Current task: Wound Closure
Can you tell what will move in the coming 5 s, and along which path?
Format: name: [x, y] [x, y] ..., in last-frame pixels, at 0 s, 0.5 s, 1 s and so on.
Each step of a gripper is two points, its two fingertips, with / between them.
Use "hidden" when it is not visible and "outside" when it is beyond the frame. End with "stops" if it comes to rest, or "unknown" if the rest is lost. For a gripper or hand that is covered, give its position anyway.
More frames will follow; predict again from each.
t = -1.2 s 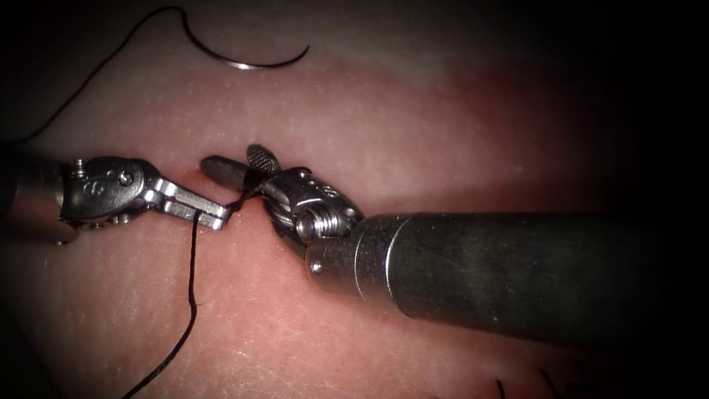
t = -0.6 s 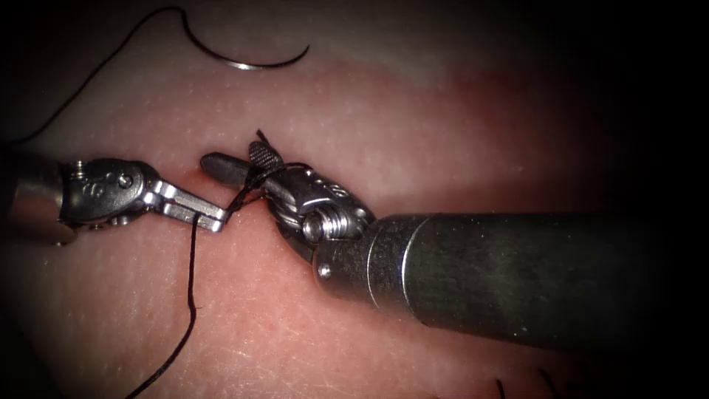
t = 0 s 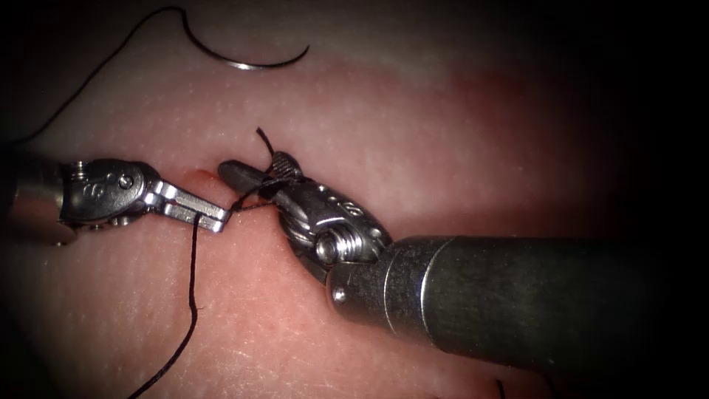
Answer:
black suture thread: [196, 231] [197, 232] [197, 232] [197, 232] [197, 231] [195, 227] [193, 208] [198, 182] [205, 176] [202, 168] [201, 160]
left gripper: [228, 215]/[223, 228] [229, 216]/[224, 231] [229, 217]/[224, 232] [229, 217]/[224, 232] [229, 217]/[224, 232] [228, 211]/[222, 225] [224, 170]/[220, 184] [231, 94]/[228, 107] [276, 33]/[274, 45] outside outside
right gripper: [219, 167]/[278, 153] [244, 155]/[299, 143] [227, 142]/[281, 131] [225, 141]/[279, 135] [229, 143]/[274, 137] [250, 135]/[257, 131] [251, 146]/[257, 141] [242, 163]/[249, 157] [233, 184]/[241, 177] [231, 201]/[238, 192] [222, 219]/[228, 209]

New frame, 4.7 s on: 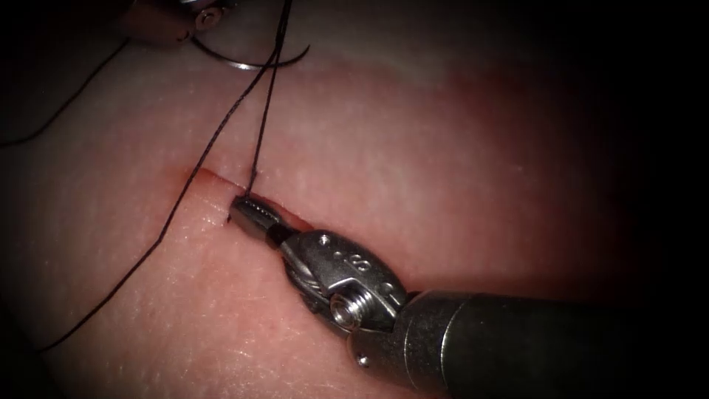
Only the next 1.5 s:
right gripper: [230, 207]/[237, 198] [217, 226]/[222, 216] [201, 233]/[206, 224] [188, 239]/[193, 229]

